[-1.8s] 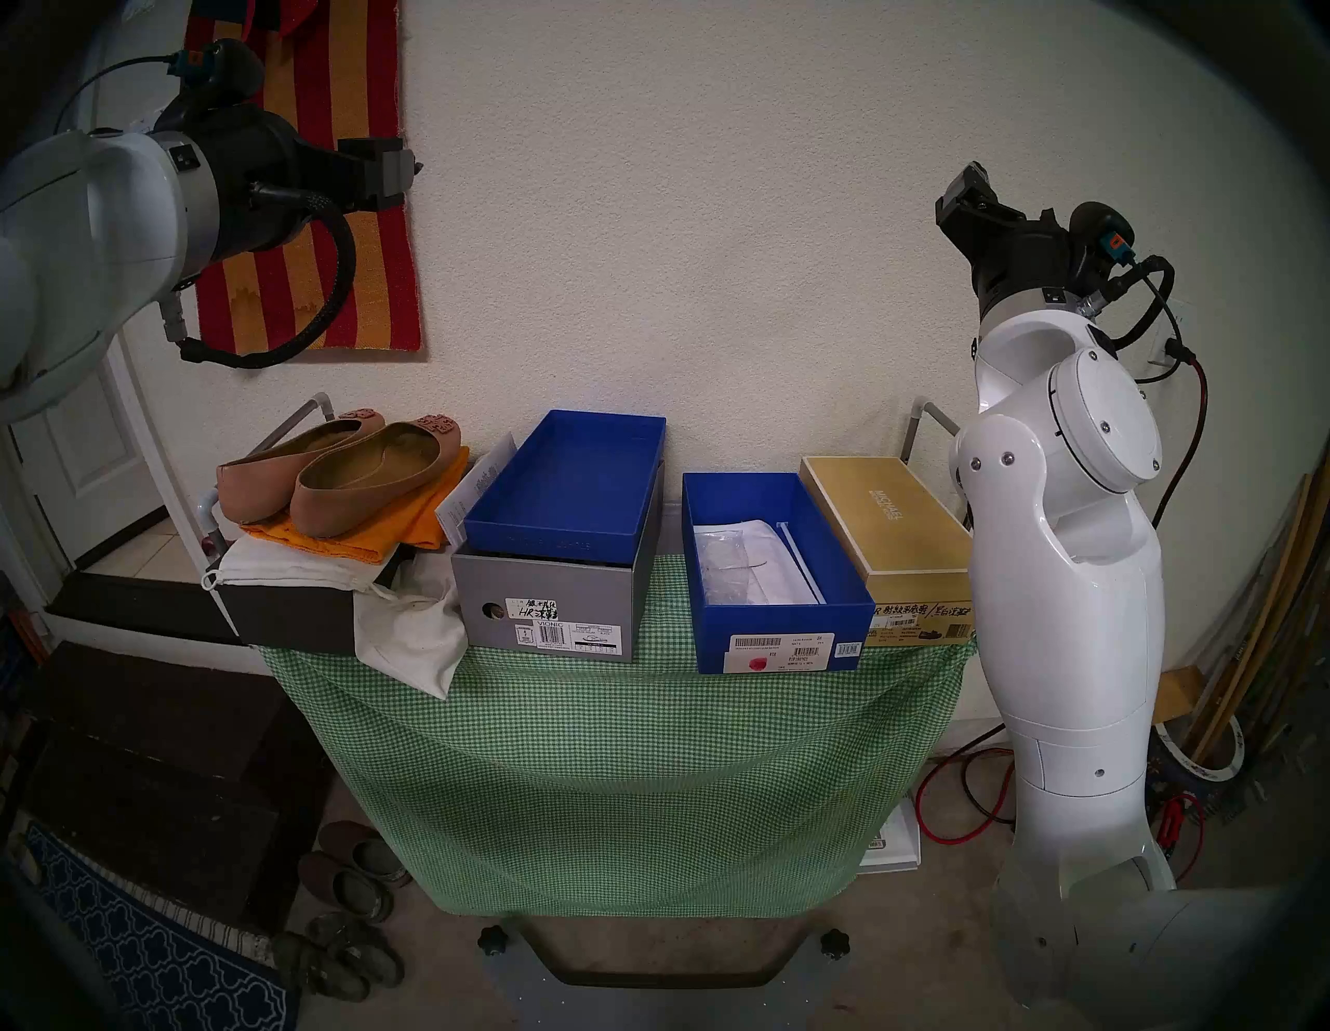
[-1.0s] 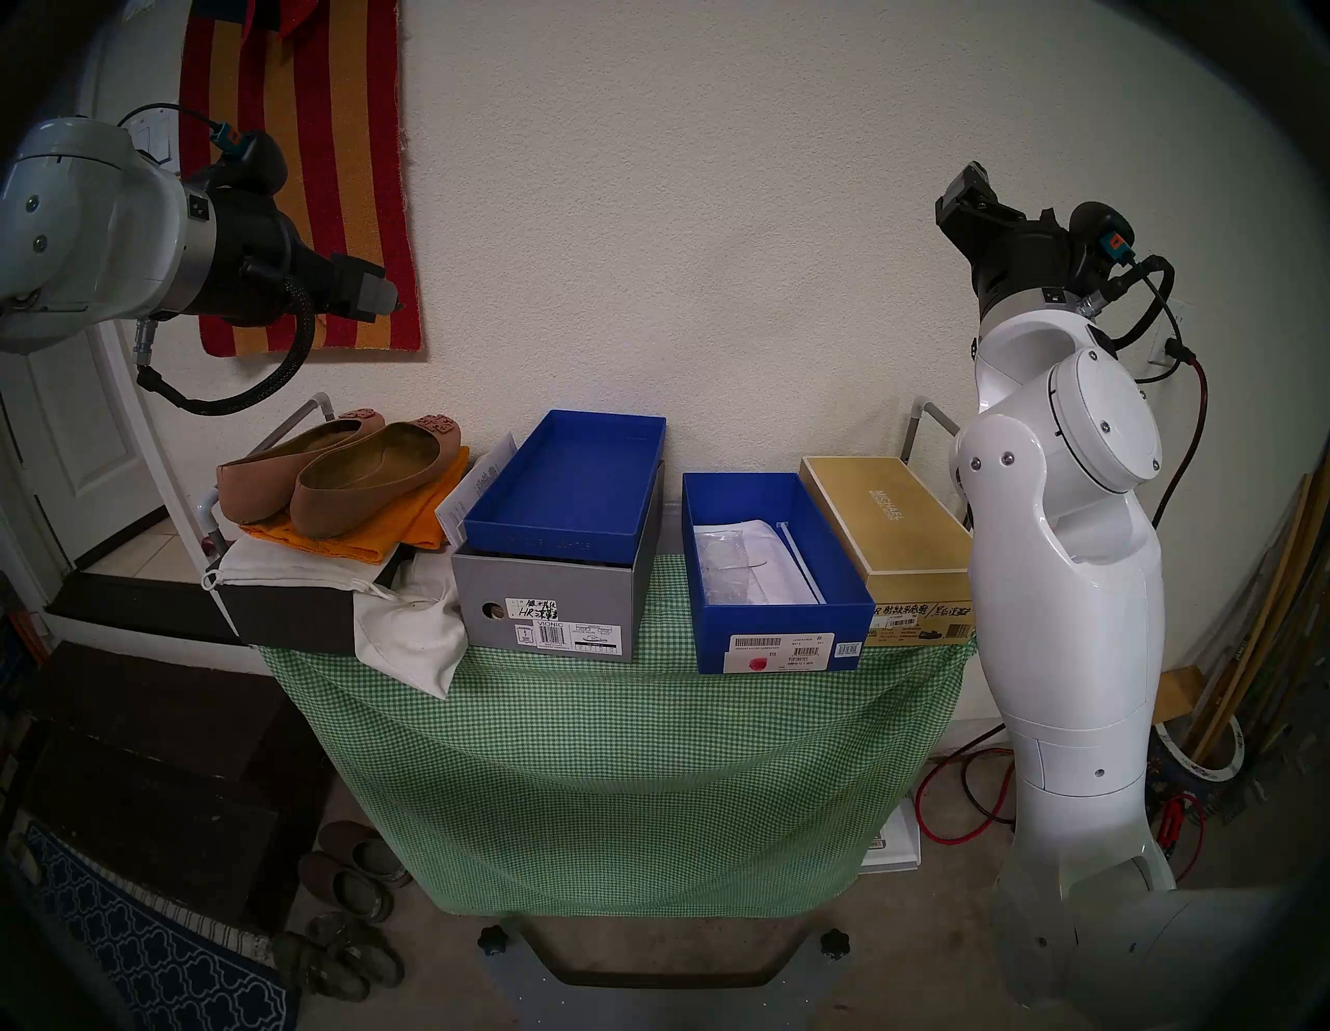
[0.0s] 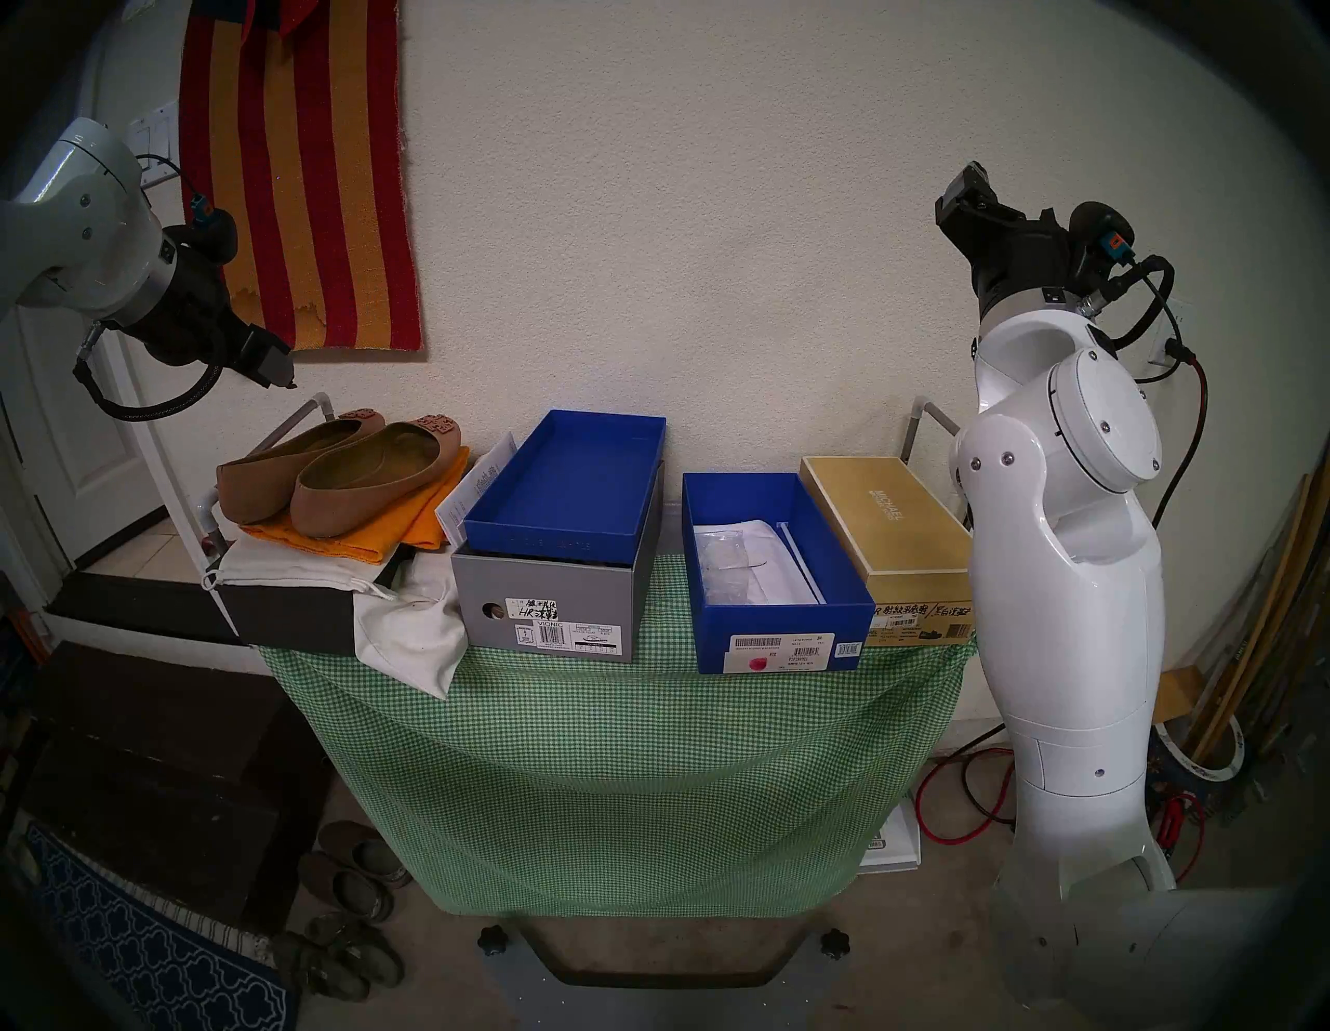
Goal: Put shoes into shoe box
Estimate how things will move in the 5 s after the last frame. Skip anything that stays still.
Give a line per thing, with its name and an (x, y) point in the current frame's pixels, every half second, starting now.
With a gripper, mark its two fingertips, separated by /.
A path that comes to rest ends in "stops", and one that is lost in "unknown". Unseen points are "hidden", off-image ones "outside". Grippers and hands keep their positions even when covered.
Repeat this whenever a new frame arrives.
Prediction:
tan ballet flat: (295, 466) (295, 466) (295, 466) (295, 466) (295, 466) (295, 466) (289, 468) (291, 468) (315, 409) (339, 351) (365, 269)
robot's left gripper: (220, 357)/(282, 384) (229, 377)/(290, 391) (257, 410)/(316, 422) (276, 425)/(334, 435) (287, 425)/(343, 434) (291, 442)/(345, 451) (297, 454)/(326, 459) (303, 441)/(306, 441) (324, 366)/(326, 366) (336, 301)/(338, 301) (364, 178)/(367, 178)

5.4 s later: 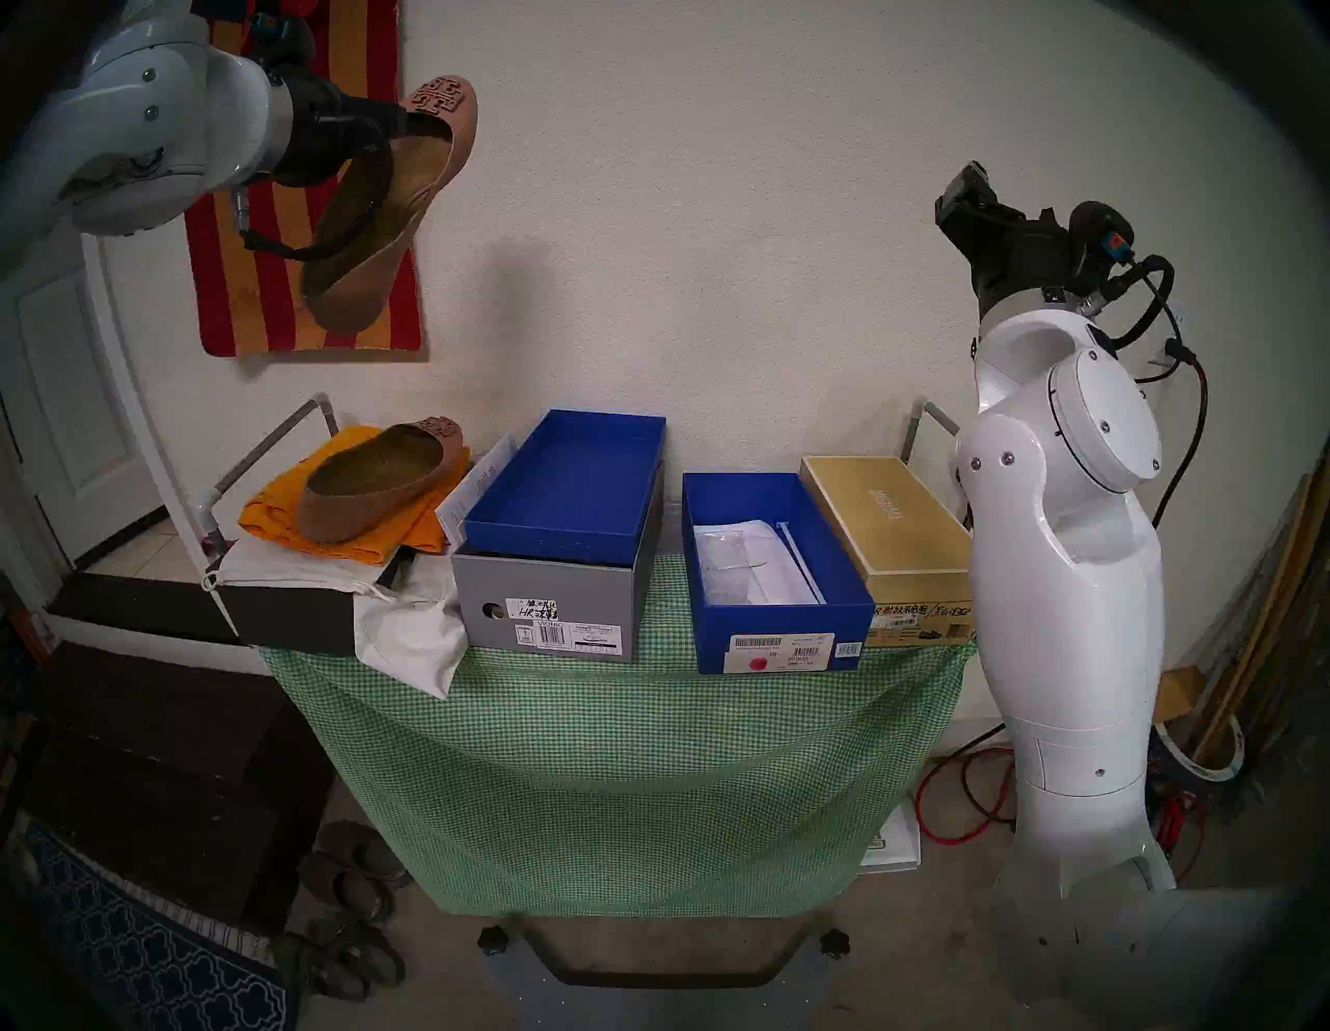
tan ballet flat: (386, 204) (443, 204) (483, 212) (523, 220) (563, 229) (611, 226) (637, 223) (648, 222) (662, 228) (681, 236) (726, 257)
robot's left gripper: (368, 137)/(371, 137) (416, 137)/(419, 137) (479, 150)/(482, 150) (503, 165)/(506, 164) (540, 161)/(543, 160) (595, 154)/(599, 154) (606, 152)/(610, 152) (629, 148)/(633, 147) (621, 153)/(624, 152) (615, 163)/(618, 162) (648, 163)/(652, 162)
robot's right gripper: (1048, 213)/(980, 162) (1048, 213)/(980, 162) (1007, 213)/(941, 165) (919, 178)/(851, 129) (829, 188)/(760, 137) (790, 202)/(723, 148) (784, 192)/(717, 136) (770, 221)/(705, 167) (776, 235)/(714, 182) (740, 195)/(730, 187) (775, 200)/(773, 198)

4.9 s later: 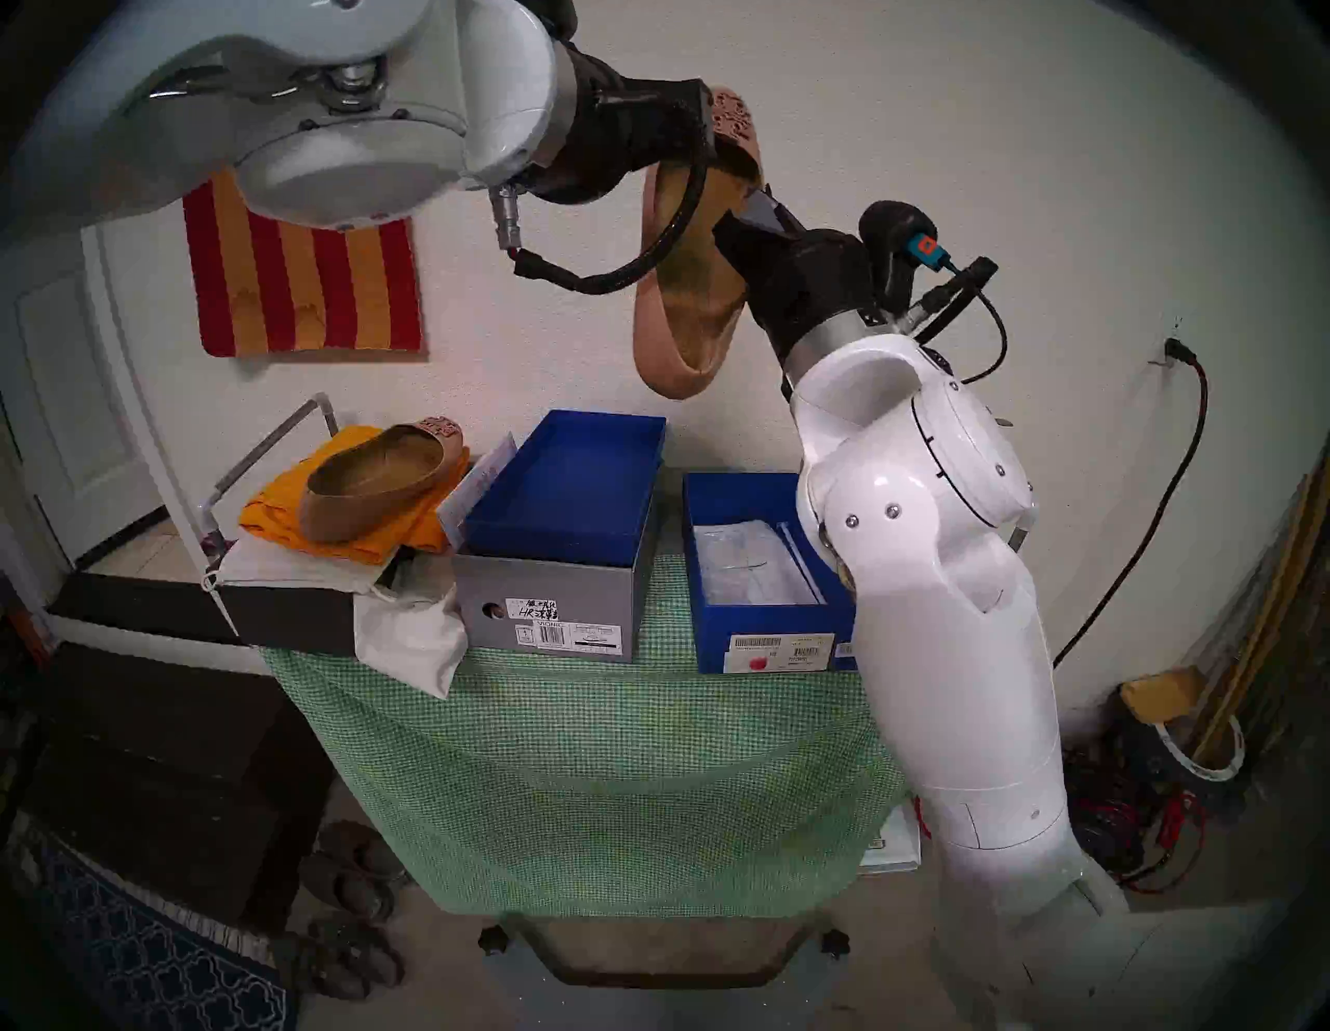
tan ballet flat: (696, 243) (789, 254) (843, 228) (855, 280) (845, 369) (831, 426) (844, 409) (889, 351) (863, 299) (831, 258) (813, 289)
robot's left gripper: (638, 157)/(642, 156) (635, 215)/(734, 186) (505, 203)/(602, 181) (393, 183)/(490, 160) (359, 173)/(457, 150) (315, 198)/(409, 172) (302, 199)/(394, 171) (299, 184)/(391, 154) (299, 181)/(391, 151) (298, 185)/(390, 157) (295, 192)/(387, 164)
robot's right gripper: (762, 195)/(760, 194) (846, 185)/(843, 183) (896, 160)/(893, 158) (931, 221)/(928, 219) (886, 338)/(883, 336) (866, 365)/(863, 363) (874, 375)/(871, 373) (967, 273)/(965, 271) (897, 244)/(894, 242) (873, 201)/(871, 199) (853, 219)/(851, 218)

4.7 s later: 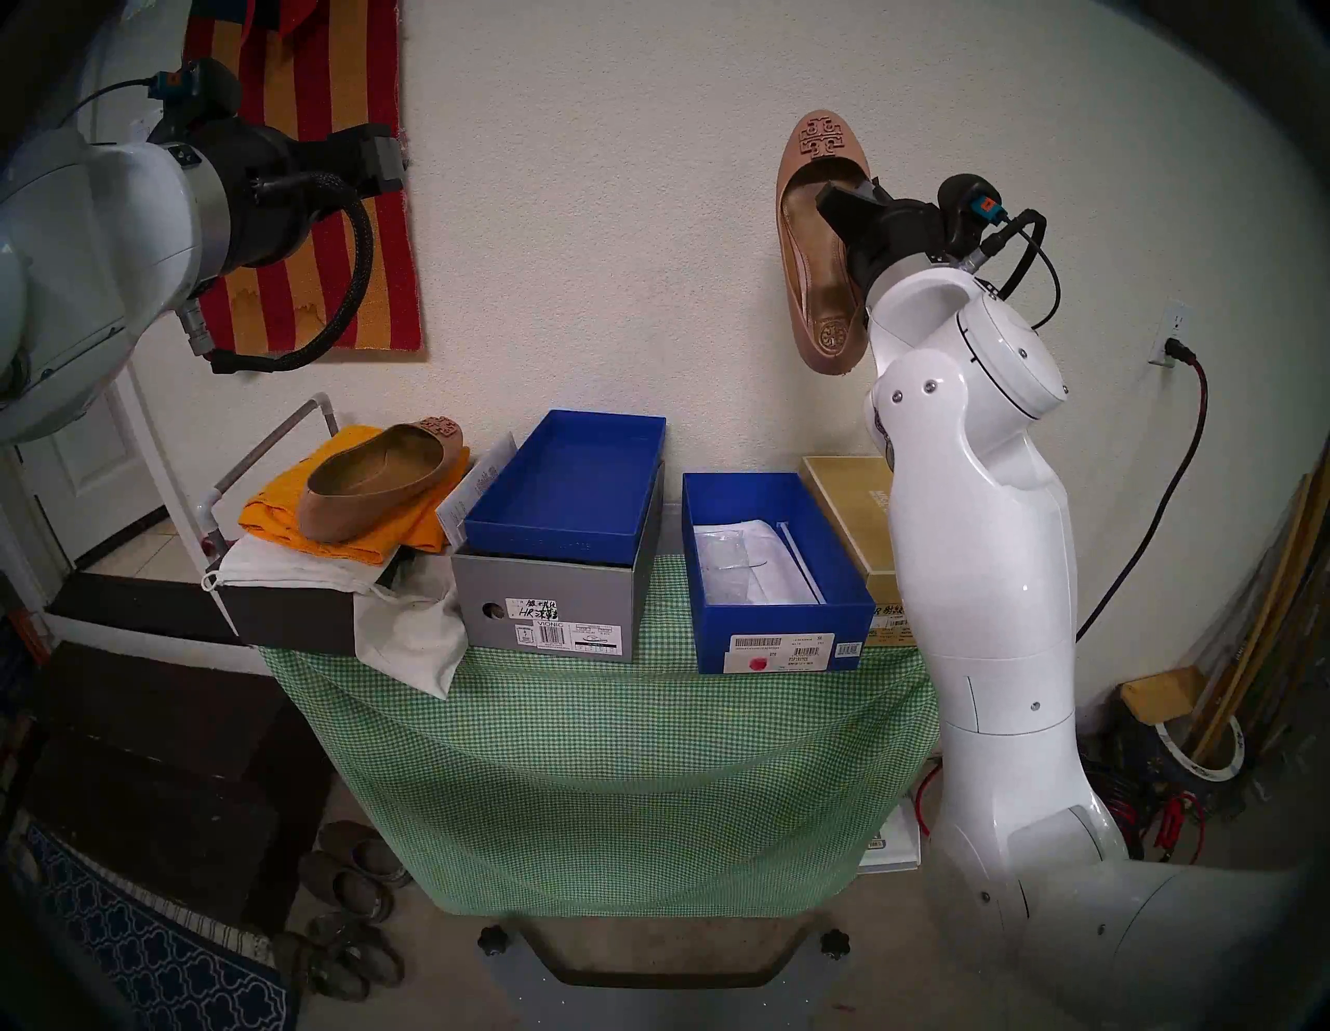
tan ballet flat: (827, 241) (804, 320) (804, 461) (792, 495) (780, 528) (777, 533) (776, 527) (775, 538) stops
robot's right gripper: (870, 185)/(868, 183) (838, 265)/(835, 264) (830, 405)/(828, 405) (825, 500)/(822, 499) (804, 498)/(801, 498) (802, 496)/(800, 496) (800, 487)/(797, 487) (790, 493)/(787, 493) (799, 523)/(796, 523) (794, 521)/(791, 522) (807, 511)/(804, 511)

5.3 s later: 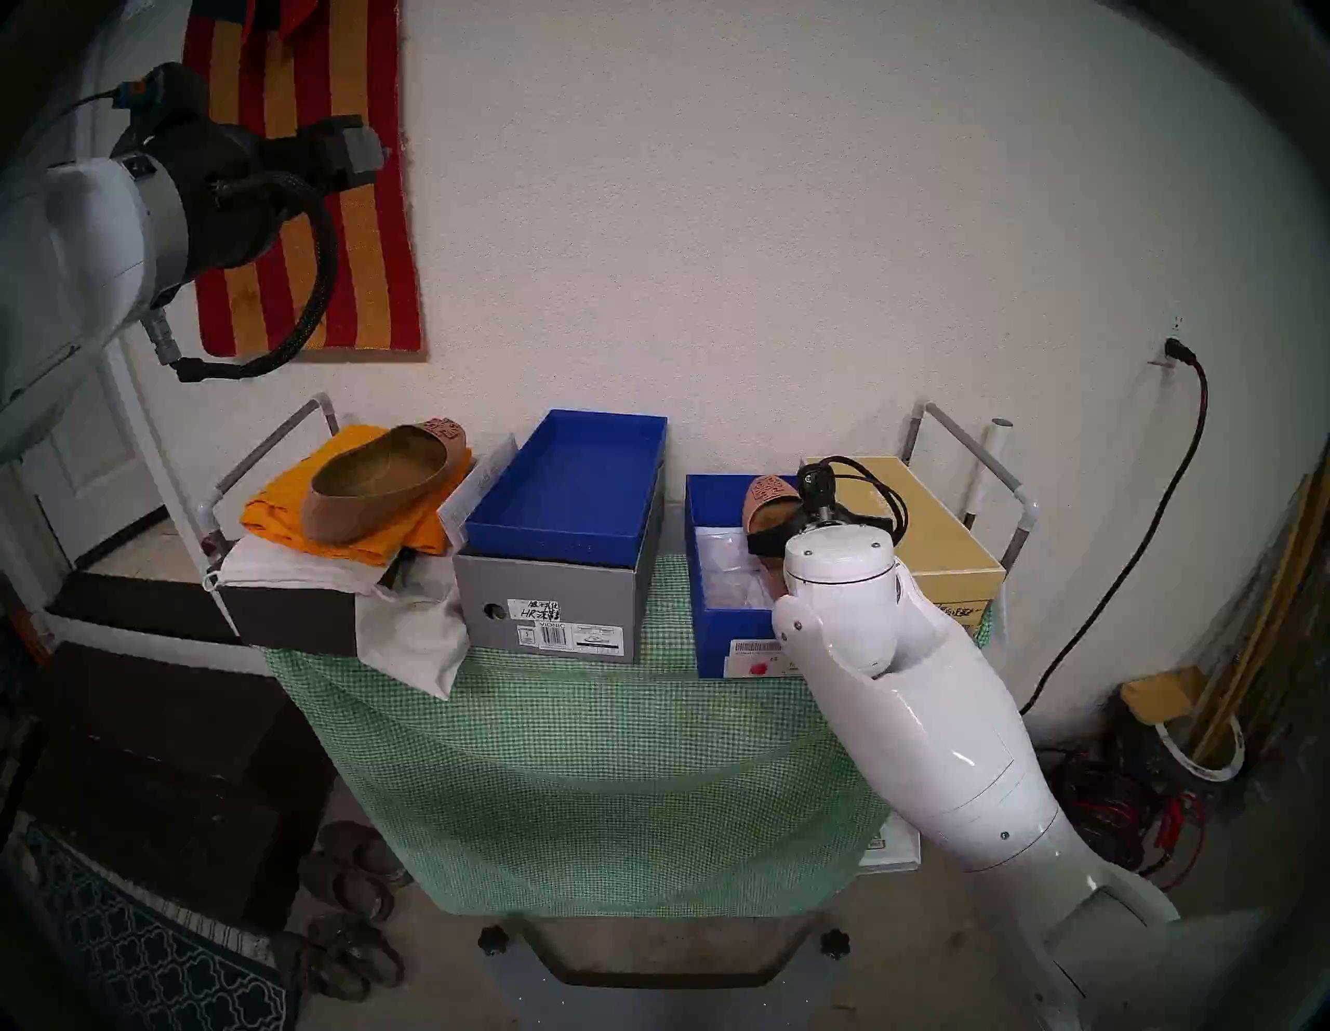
robot's left gripper: (282, 182)/(371, 151) (281, 185)/(370, 153) (281, 228)/(366, 201) (281, 236)/(363, 211) (278, 233)/(359, 207) (275, 227)/(358, 204) (258, 254)/(335, 252) (281, 290)/(347, 303) (320, 367)/(381, 386) (323, 419)/(380, 443) (312, 426)/(368, 453)
robot's right gripper: (811, 512)/(809, 512) (810, 511)/(776, 514) (830, 469)/(766, 469) (864, 400)/(793, 393) (975, 327)/(898, 304) (1029, 332)/(957, 302) stops

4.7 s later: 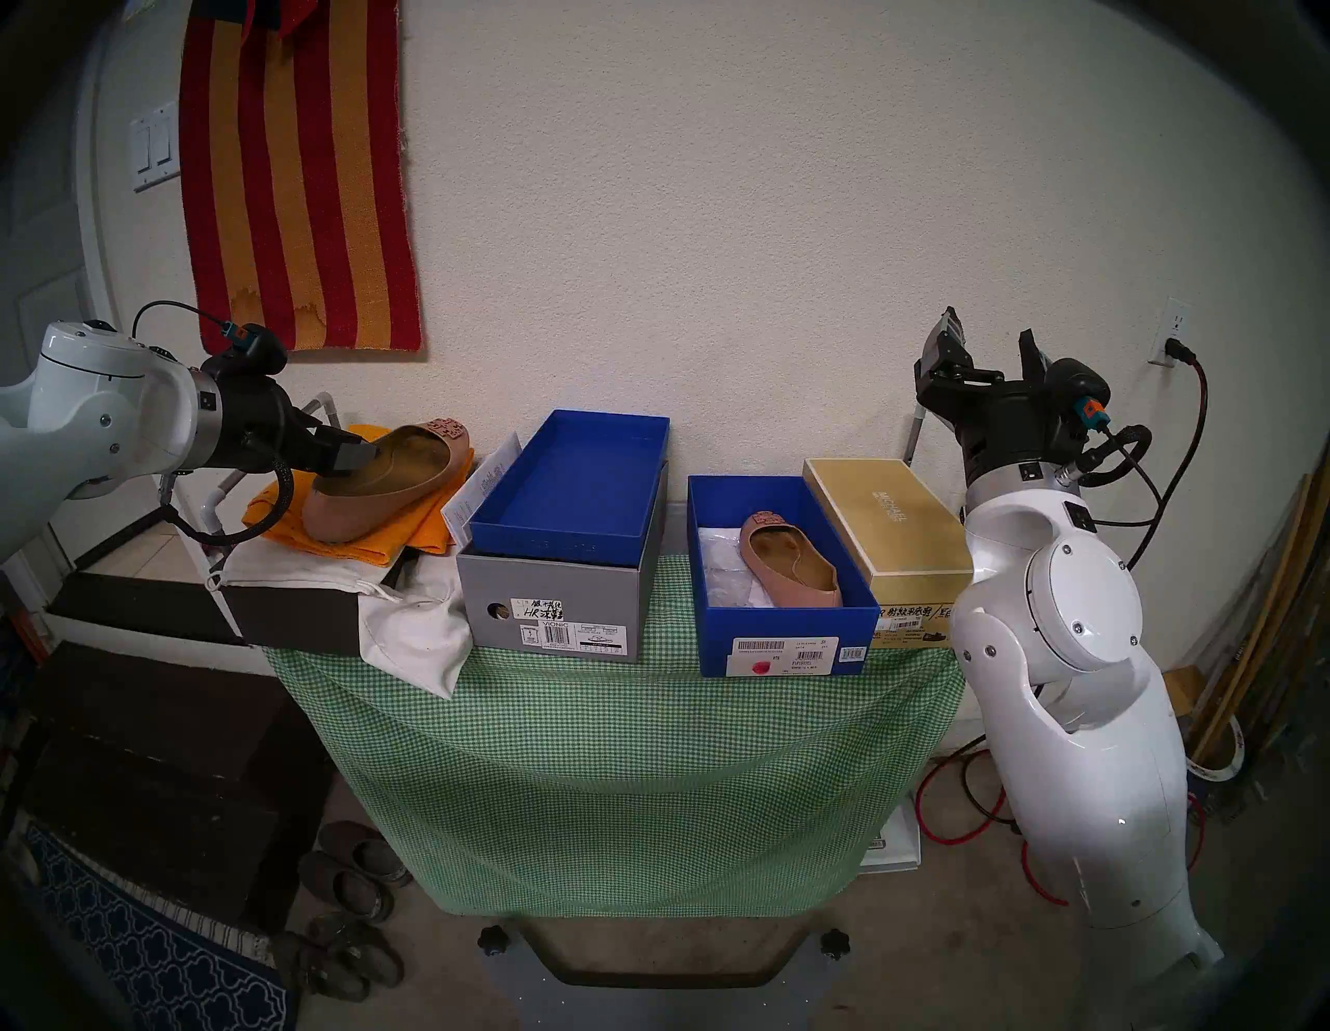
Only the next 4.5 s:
tan ballet flat: (385, 480) (385, 480) (385, 480) (384, 480) (382, 480) (382, 480) (382, 480) (387, 490) (386, 486) (380, 414)
robot's left gripper: (316, 426)/(372, 451) (315, 425)/(371, 453) (333, 429)/(387, 460) (353, 451)/(385, 470) (346, 444)/(374, 460) (328, 439)/(381, 470) (356, 458)/(358, 459) (335, 460)/(386, 489) (356, 468)/(359, 470) (339, 370)/(342, 371)

